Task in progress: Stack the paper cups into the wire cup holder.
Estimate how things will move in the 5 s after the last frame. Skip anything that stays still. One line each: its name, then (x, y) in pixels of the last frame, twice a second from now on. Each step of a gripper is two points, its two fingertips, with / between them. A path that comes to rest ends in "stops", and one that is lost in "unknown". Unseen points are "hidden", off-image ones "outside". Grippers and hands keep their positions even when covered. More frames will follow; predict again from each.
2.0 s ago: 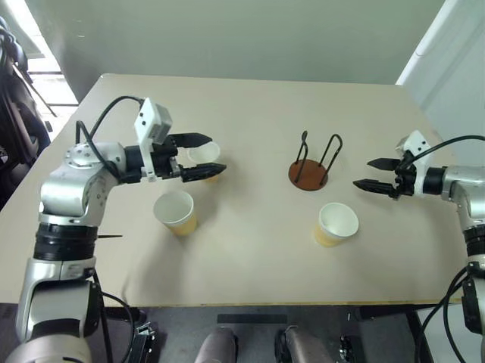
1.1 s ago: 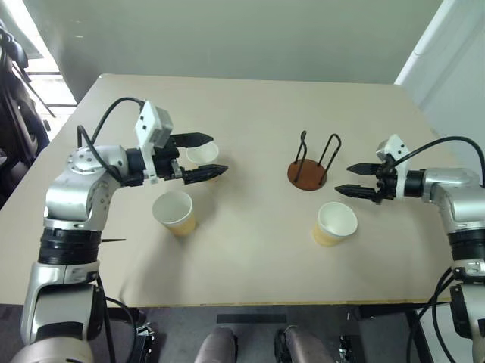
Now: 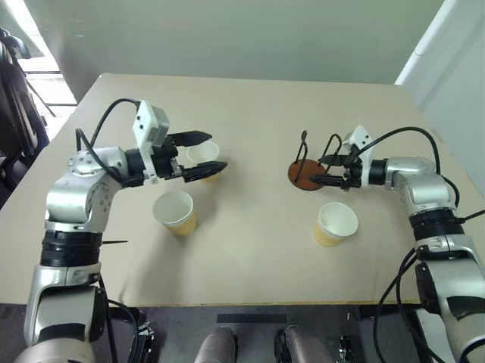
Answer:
wire cup holder with wooden base: (311, 166) (307, 166) (296, 174) (287, 191) (278, 207) (272, 211) (267, 216) (269, 220) stops
left gripper: (212, 136)/(228, 163) (204, 143)/(217, 173) (207, 148)/(218, 179) (210, 154)/(220, 184) (213, 159)/(222, 189) (212, 188)/(213, 223) (208, 202)/(206, 240) (209, 201)/(208, 239) (210, 181)/(213, 217) (204, 160)/(210, 194) (197, 148)/(205, 183)
right gripper: (318, 160)/(308, 178) (312, 161)/(313, 165) (302, 170)/(303, 174) (293, 187)/(293, 191) (284, 204)/(284, 208) (277, 207)/(278, 212) (274, 213)/(274, 218) (278, 209)/(280, 236) (283, 192)/(283, 222) (298, 172)/(296, 201) (306, 161)/(304, 192)

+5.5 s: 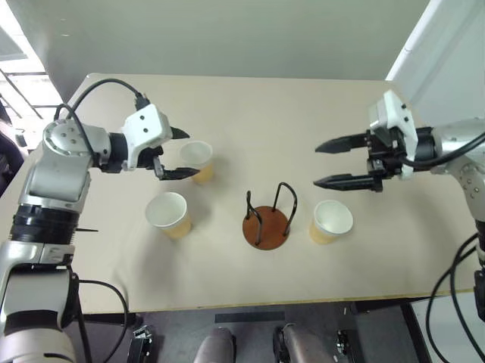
wire cup holder with wooden base: (268, 219) (274, 220) (272, 220) (272, 220) (272, 220) (272, 220) (277, 219) stops
yellow paper cup: (199, 161) (205, 159) (203, 160) (204, 160) (204, 160) (207, 158) (242, 118) (296, 114) (289, 144) (278, 174) (282, 176)
yellow paper cup: (330, 222) (338, 224) (336, 223) (336, 223) (336, 223) (336, 223) (341, 224) stops
yellow paper cup: (169, 215) (175, 212) (173, 213) (174, 213) (174, 213) (175, 212) (180, 210) stops
left gripper: (190, 136)/(200, 171) (191, 123)/(200, 156) (198, 132)/(203, 164) (195, 147)/(200, 176) (206, 157)/(210, 173) (208, 161)/(210, 168) (241, 120)/(245, 129) (292, 113)/(297, 128) (283, 138)/(287, 156) (271, 168)/(276, 185) (277, 173)/(280, 188)
right gripper: (314, 150)/(313, 183) (303, 128)/(303, 164) (310, 134)/(310, 168) (311, 136)/(311, 170) (311, 137)/(311, 171) (316, 143)/(317, 176) (322, 152)/(323, 185) (321, 166)/(323, 200) (319, 166)/(319, 199) stops

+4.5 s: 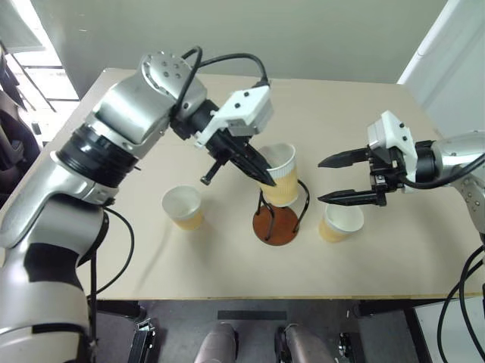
yellow paper cup: (278, 174) (282, 176) (282, 207) (281, 207) (280, 205) (277, 203) stops
yellow paper cup: (341, 221) (341, 221) (341, 221) (341, 221) (339, 217) (337, 216) (357, 160) (303, 134) (289, 165) (280, 172) (281, 185)
left gripper: (271, 168)/(276, 185) (277, 173)/(280, 188) (299, 160)/(280, 198) (249, 125)/(244, 161) (227, 132)/(227, 168) (217, 142)/(218, 176) (196, 144)/(199, 178) (205, 151)/(205, 184) (205, 155)/(205, 188) (211, 154)/(210, 187) (213, 155)/(212, 188)
right gripper: (318, 165)/(318, 198) (318, 165)/(317, 197) (318, 165)/(318, 197) (338, 195)/(343, 231) (339, 211)/(349, 244) (340, 219)/(338, 234) (370, 164)/(356, 179) (320, 137)/(303, 161) (304, 168)/(295, 190) (293, 175)/(286, 194) (283, 186)/(287, 206)

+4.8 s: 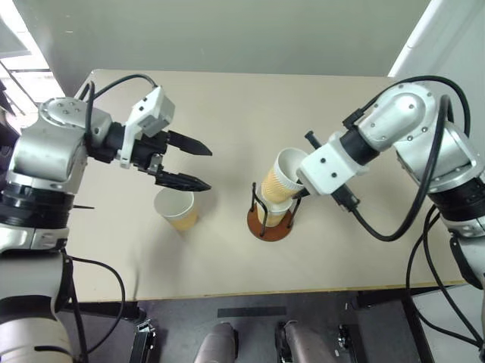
yellow paper cup: (285, 175) (275, 199) (272, 199) (272, 199) (272, 199) (272, 199) (271, 198) (272, 198) stops
yellow paper cup: (177, 208) (175, 208) (173, 207) (173, 207) (173, 207) (174, 207) (177, 203) (205, 179) (240, 150) (268, 137) (273, 151)
left gripper: (212, 154)/(211, 188) (214, 155)/(213, 188) (177, 161)/(171, 200) (171, 180)/(163, 219) (177, 191)/(164, 231) (177, 201)/(164, 237) (177, 208)/(176, 219) (203, 185)/(205, 193) (235, 153)/(238, 165) (260, 139)/(264, 153) (265, 152)/(269, 168)
right gripper: (297, 182)/(291, 197) (262, 191)/(282, 218) (277, 140)/(283, 170) (293, 138)/(299, 166) (299, 138)/(305, 167) (302, 149)/(308, 178) (304, 153)/(312, 183) (316, 147)/(324, 177) (330, 138)/(338, 169) (339, 132)/(347, 164) (345, 121)/(353, 155)

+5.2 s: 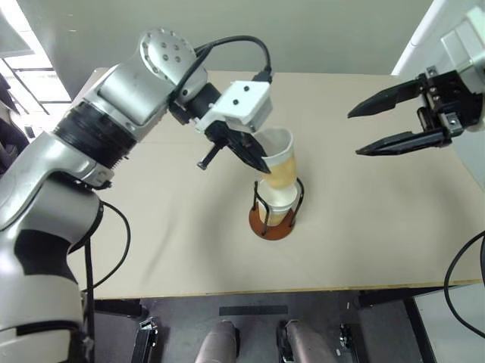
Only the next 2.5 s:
yellow paper cup: (275, 157) (275, 165) (276, 173) (277, 178) (276, 182) (277, 185)
left gripper: (268, 157)/(271, 173) (268, 166)/(270, 181) (268, 175)/(269, 188) (221, 156)/(233, 166) (160, 131)/(184, 137) (113, 119)/(146, 121)
right gripper: (347, 116)/(355, 152) (346, 117)/(354, 153) (345, 118)/(352, 154) (339, 117)/(339, 144) (331, 116)/(323, 130) (330, 116)/(316, 124)

